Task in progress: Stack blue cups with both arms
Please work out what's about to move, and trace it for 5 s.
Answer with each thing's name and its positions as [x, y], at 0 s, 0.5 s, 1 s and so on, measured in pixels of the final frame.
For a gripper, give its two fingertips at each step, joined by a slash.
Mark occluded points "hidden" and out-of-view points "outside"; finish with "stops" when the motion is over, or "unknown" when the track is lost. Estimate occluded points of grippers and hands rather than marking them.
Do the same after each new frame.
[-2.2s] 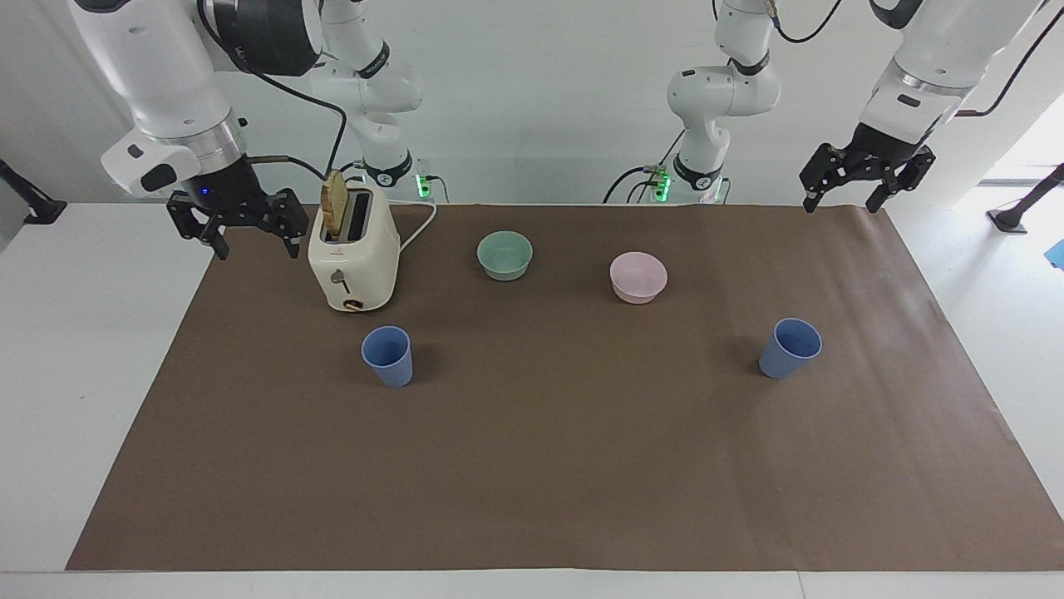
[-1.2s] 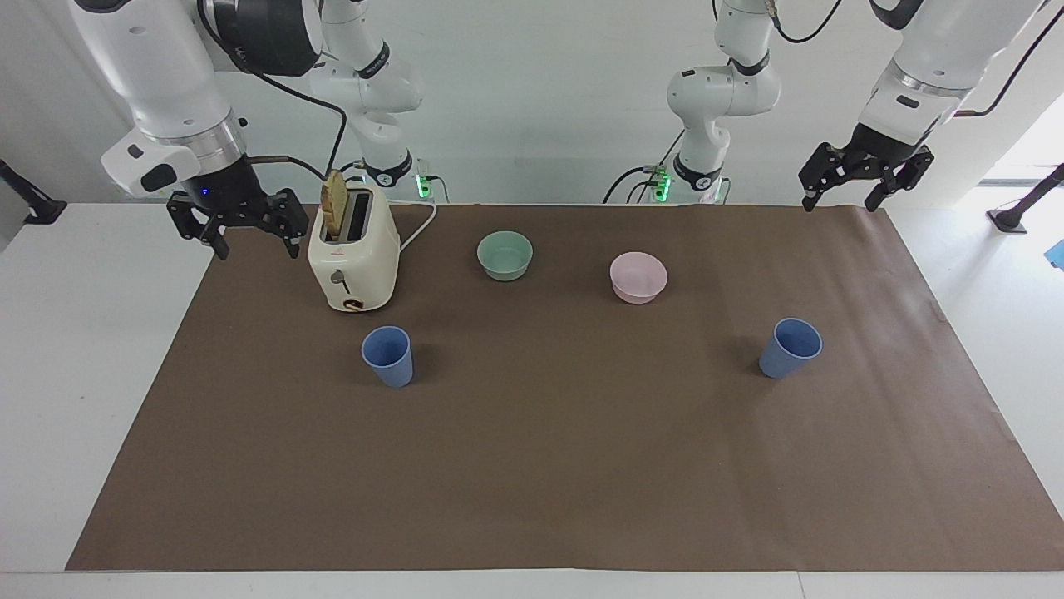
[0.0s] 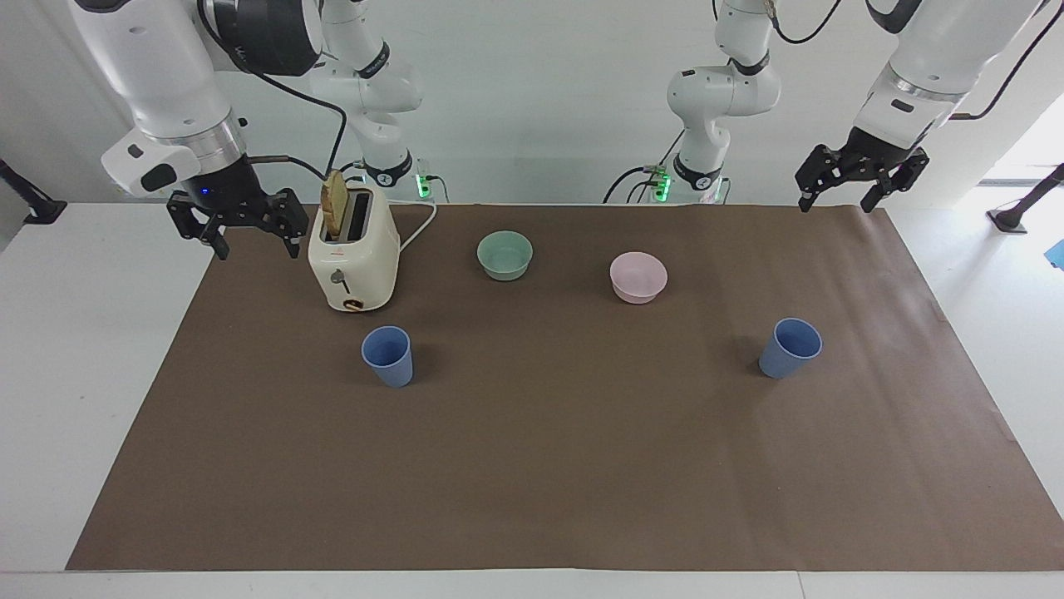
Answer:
blue cup: [791, 348] [791, 348] [791, 348] [791, 348] [791, 348] [791, 348] [791, 348] [791, 348] [793, 349] [782, 349] [672, 331]
robot's left gripper: [808, 208]/[866, 207] [807, 209]/[864, 208] [832, 271]/[887, 267] [832, 342]/[881, 335] [806, 353]/[850, 346] [798, 337]/[841, 332] [800, 331]/[842, 326] [794, 335]/[835, 330] [806, 340]/[814, 339] [809, 342]/[810, 342] [689, 322]/[691, 321]

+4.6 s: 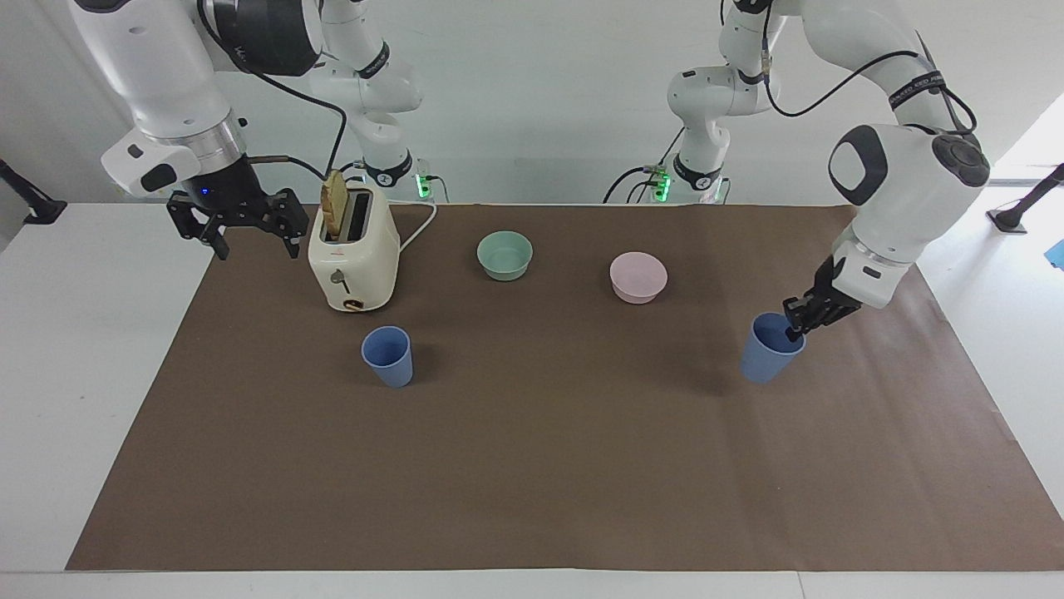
blue cup: [771, 346] [651, 328] [591, 336] [569, 344] stops
blue cup: [387, 356] [387, 356] [387, 356] [387, 356] [387, 356] [387, 356] [387, 356] [387, 356] [387, 356] [387, 353] [417, 343]
robot's left gripper: [793, 338]/[795, 338] [670, 319]/[672, 318] [597, 326]/[599, 325] [588, 339]/[590, 338] [580, 342]/[585, 341] [582, 346]/[623, 341] [674, 327]/[723, 320] [731, 289]/[785, 292] [773, 246]/[830, 249] [788, 231]/[846, 234] [801, 197]/[861, 199]
robot's right gripper: [227, 255]/[293, 254] [227, 255]/[293, 254] [227, 255]/[293, 254] [227, 255]/[293, 254] [229, 255]/[295, 253] [250, 260]/[314, 255] [291, 292]/[348, 285] [325, 333]/[375, 327] [339, 351]/[387, 345] [362, 354]/[372, 352] [393, 343]/[396, 343]

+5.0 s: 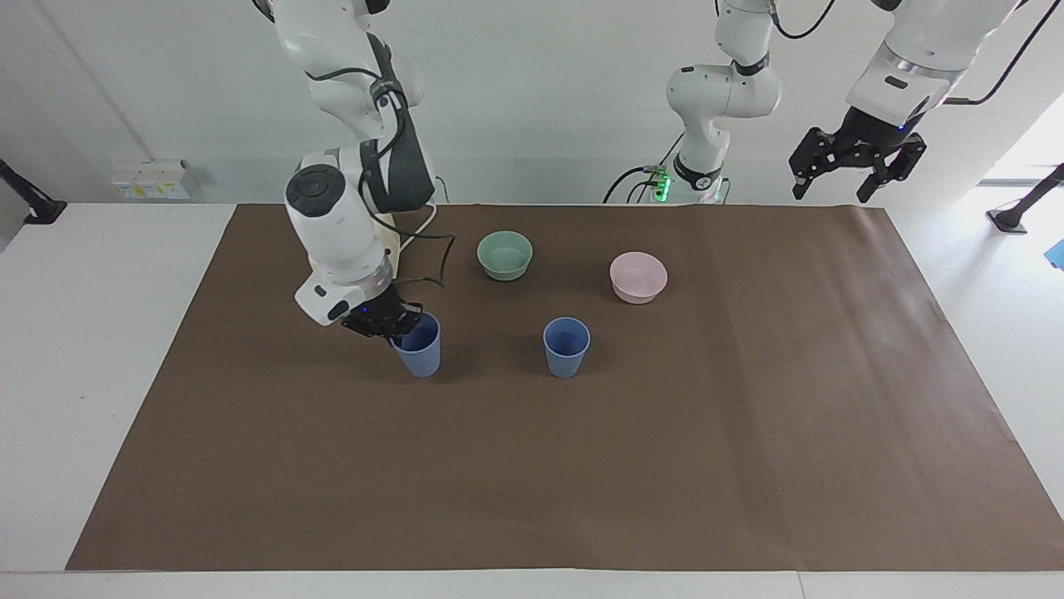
blue cup: [417, 343] [484, 314] [537, 293] [556, 296] [562, 307] [565, 316] [564, 319] [565, 330] [567, 339] stops
robot's right gripper: [395, 342]/[398, 342] [471, 310]/[474, 310] [512, 289]/[515, 289] [531, 293]/[534, 292] [538, 305]/[540, 305] [540, 314]/[543, 314] [540, 316]/[542, 316] [544, 328]/[547, 328] [529, 327]/[562, 327] [495, 339]/[547, 338] [401, 337]/[455, 336]

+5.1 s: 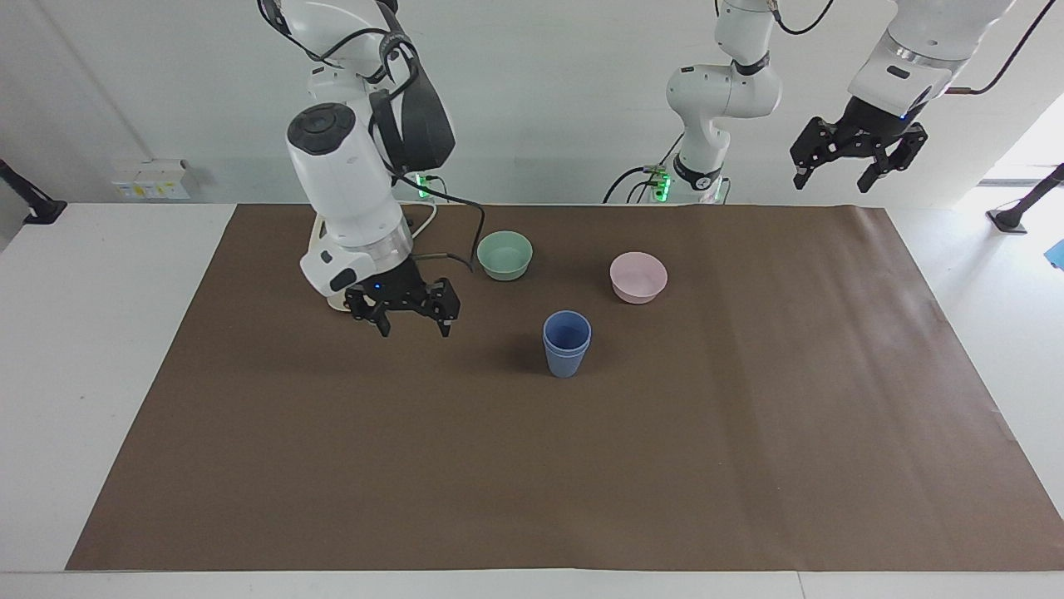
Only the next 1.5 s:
robot's right gripper: [387, 331]/[442, 331] [289, 284]/[349, 285] [233, 272]/[297, 271] [200, 257]/[265, 257]

